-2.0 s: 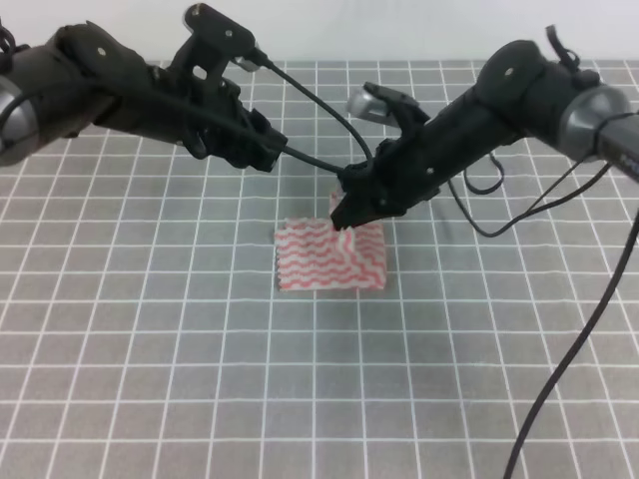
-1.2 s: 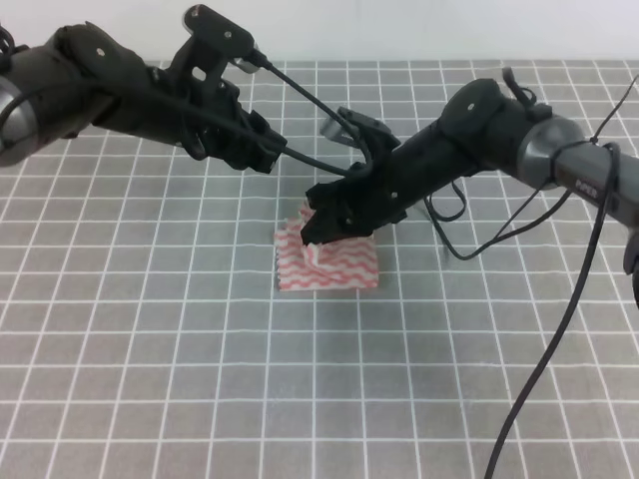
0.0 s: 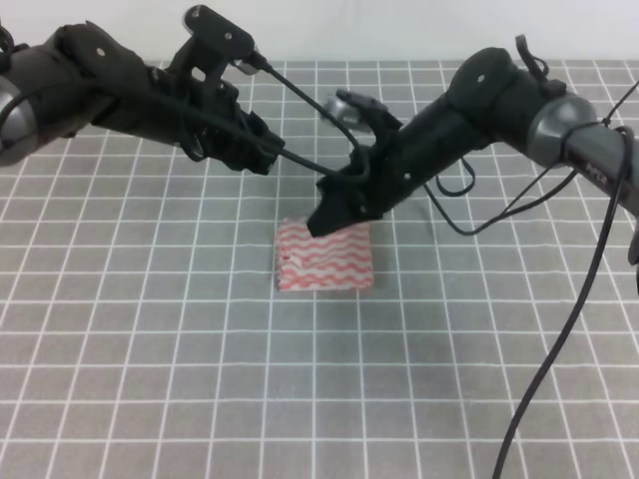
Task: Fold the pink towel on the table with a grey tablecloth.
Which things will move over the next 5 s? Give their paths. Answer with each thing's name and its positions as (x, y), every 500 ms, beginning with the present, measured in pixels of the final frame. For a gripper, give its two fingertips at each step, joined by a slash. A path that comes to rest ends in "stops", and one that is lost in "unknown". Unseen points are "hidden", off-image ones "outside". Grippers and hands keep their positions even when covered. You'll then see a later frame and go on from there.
left gripper: (283, 143)/(267, 172) (282, 150)/(266, 178) (286, 168)/(268, 195) (310, 252)/(298, 264) (305, 260)/(295, 272) (301, 222)/(288, 237) (223, 66)/(226, 104) (48, 174)/(51, 196) (11, 322)/(15, 343) (29, 368)/(32, 389) (30, 372)/(33, 394)
right gripper: (313, 236)/(309, 225) (306, 277)/(301, 266) (334, 237)/(329, 226) (363, 250)/(356, 239) (358, 217)/(352, 207) (363, 233)/(356, 222) (382, 90)/(376, 76) (402, 11)/(400, 1) (412, 40)/(412, 12) (400, 30)/(400, 4) (405, 18)/(406, 0)

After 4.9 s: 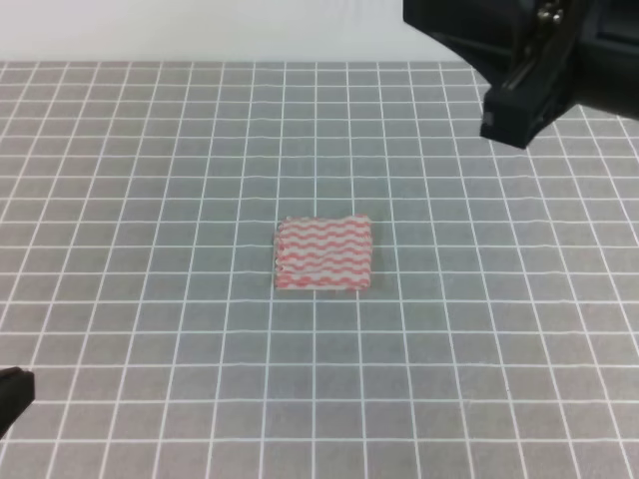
right gripper: (404, 19)/(405, 0) (406, 16)/(407, 0) (547, 25)/(553, 3) (562, 96)/(578, 60) (602, 207)/(612, 181) outside outside outside outside outside outside

